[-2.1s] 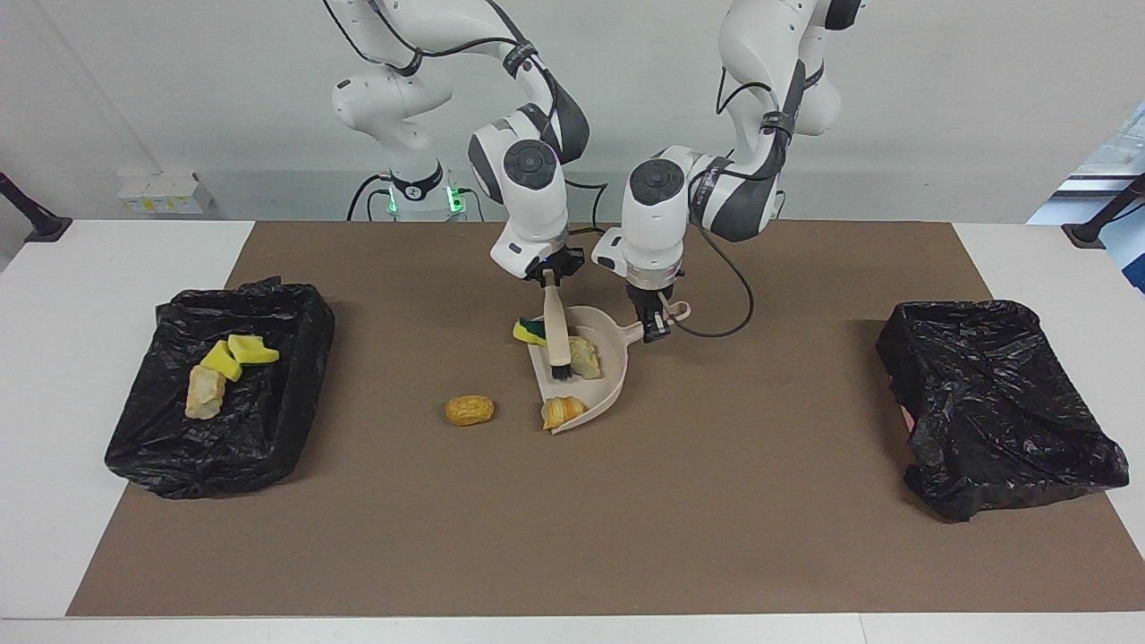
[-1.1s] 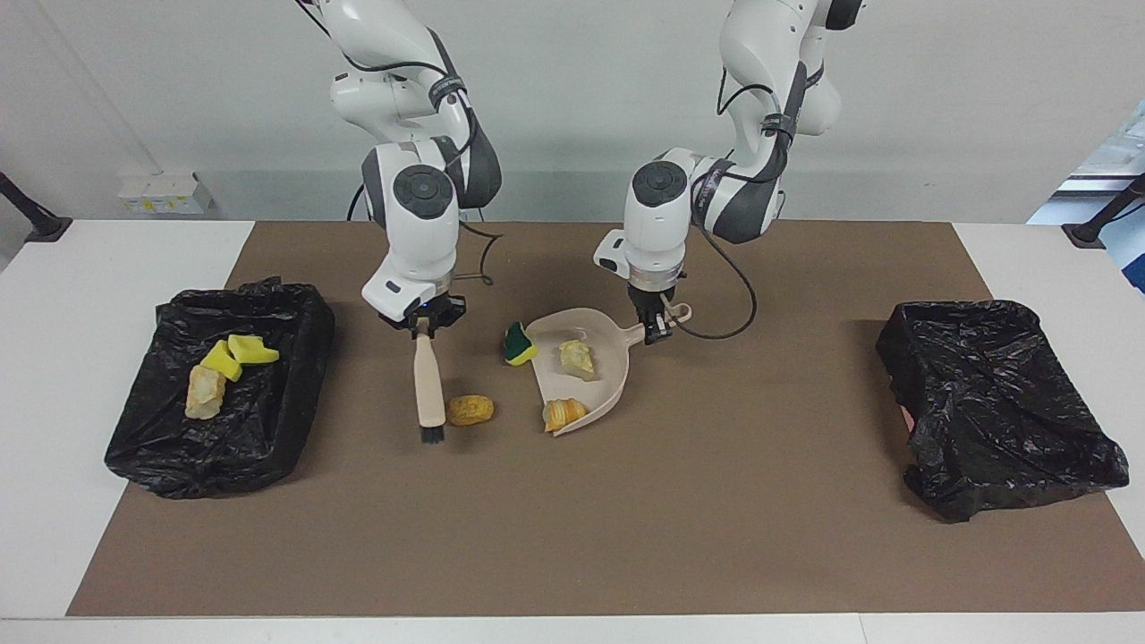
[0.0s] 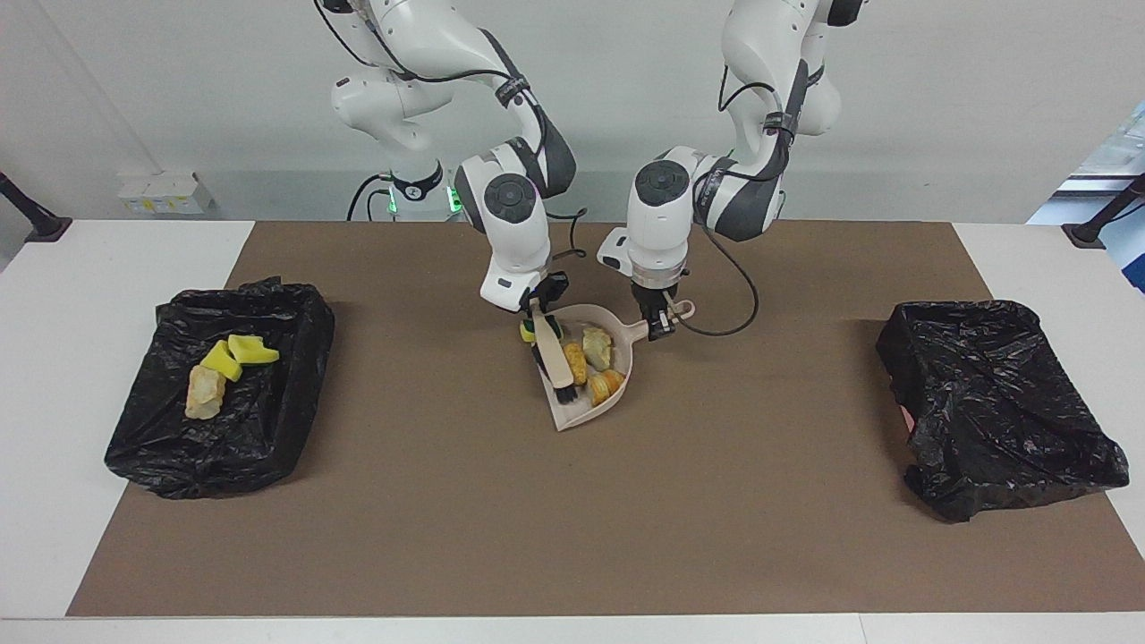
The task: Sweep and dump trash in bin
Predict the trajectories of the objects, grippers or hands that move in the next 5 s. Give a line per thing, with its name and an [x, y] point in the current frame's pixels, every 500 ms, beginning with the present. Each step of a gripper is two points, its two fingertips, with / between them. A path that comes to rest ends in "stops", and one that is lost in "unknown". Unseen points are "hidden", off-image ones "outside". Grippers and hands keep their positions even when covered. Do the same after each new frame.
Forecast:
beige hand brush: [553, 352] [544, 345] [527, 343] [495, 335] [534, 306] [570, 289] [597, 288] stops
beige dustpan: [592, 361] [592, 361] [597, 363] [630, 368] [699, 363] [787, 356] [955, 351] [1047, 355] [1070, 354] [1090, 334] [1099, 326]
green and yellow sponge: [538, 331] [547, 327] [553, 331] [584, 334] [647, 326] [728, 317] [879, 318] [967, 321] [968, 329] stops
golden oval bread roll: [574, 361] [573, 358] [578, 360] [610, 365] [677, 359] [762, 351] [924, 347] [1005, 357] [957, 376] [941, 379] [941, 379]
pale yellow food chunk: [598, 347] [596, 343] [603, 345] [639, 352] [707, 346] [791, 338] [950, 334] [1036, 334] [1005, 346] [989, 374] [989, 374]
orange striped croissant: [603, 385] [603, 381] [610, 385] [644, 393] [712, 389] [799, 381] [971, 376] [1061, 381] [1012, 394] [1004, 413] [1004, 413]
robot's left gripper: [647, 325]/[653, 338] [648, 325]/[654, 338] [656, 329]/[661, 343] [699, 338]/[705, 352] [796, 332]/[803, 346] [911, 320]/[922, 335] [1034, 310]/[1049, 323] [1141, 309]/outside outside outside outside
robot's right gripper: [538, 310]/[550, 306] [520, 302]/[533, 298] [506, 299]/[519, 295] [485, 290]/[498, 288] [541, 256]/[554, 256] [573, 251]/[585, 251] [585, 254]/[608, 252] [547, 235]/[594, 233] [461, 229]/[516, 223] [356, 246]/[417, 237] [264, 240]/[331, 235]

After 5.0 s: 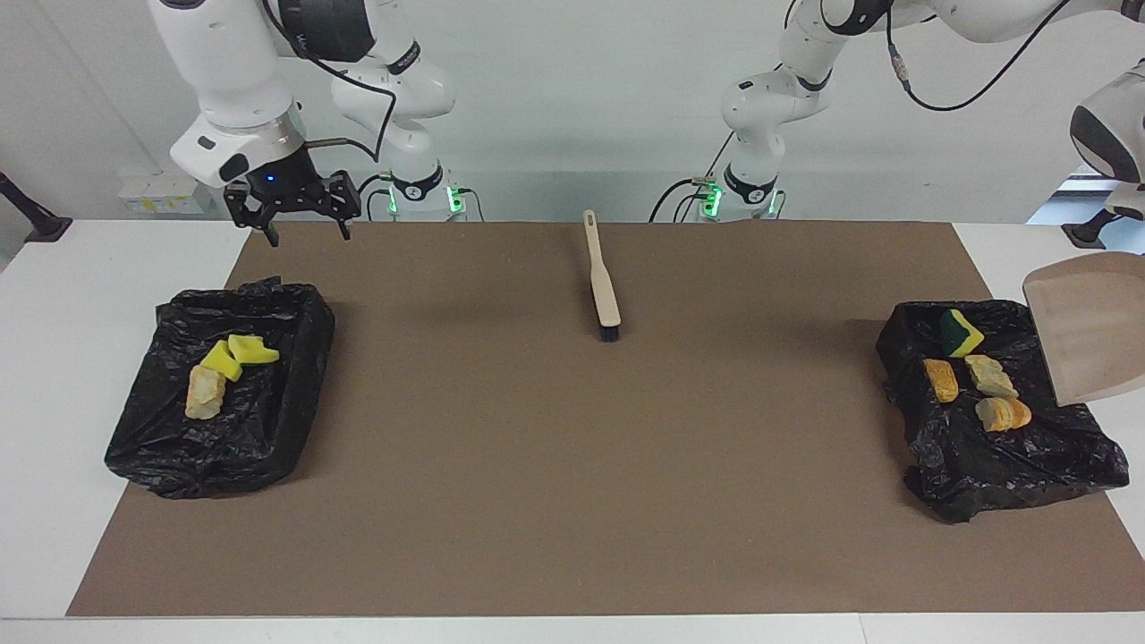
beige dustpan: [1099, 326] [1026, 357] [921, 397] [838, 418] [695, 436] [651, 432] [622, 438] stops
robot's left gripper: outside [1111, 310]/[1126, 327] [982, 345]/[998, 360] [843, 358]/[860, 369] [708, 358]/[726, 363] [633, 355]/[650, 356] [609, 368]/[626, 368] [604, 367]/[626, 368] [613, 359]/[655, 359] [713, 315]/[768, 320] [805, 234]/[867, 242]

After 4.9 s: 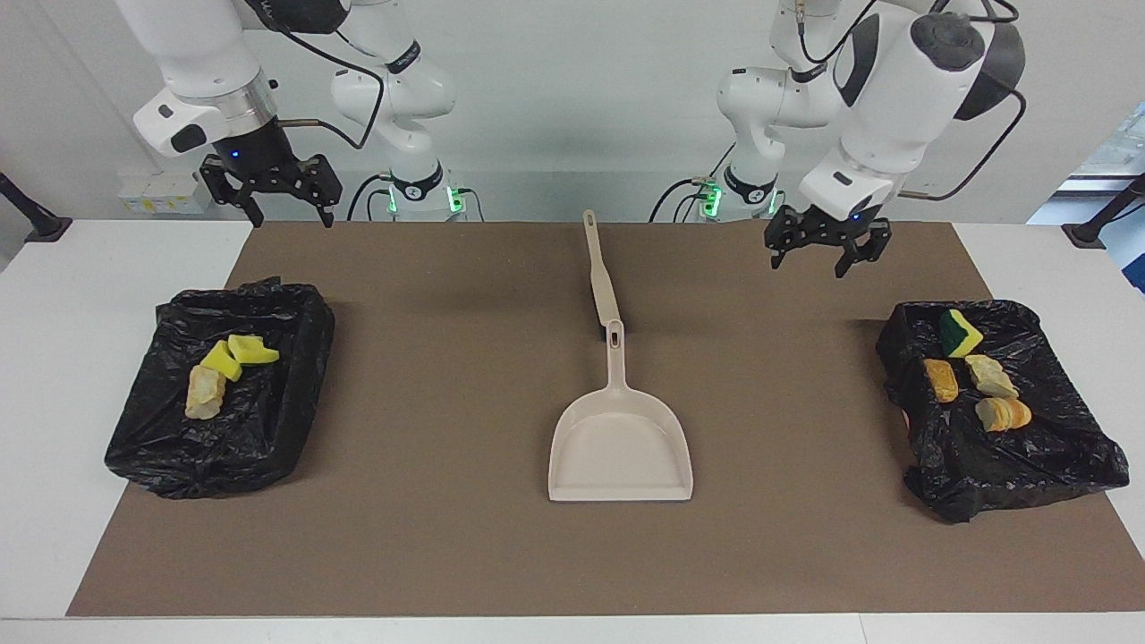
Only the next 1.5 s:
robot's left gripper: [796, 243]/[857, 251] [861, 192]/[928, 202] [872, 195]/[942, 205] [876, 192]/[946, 201]

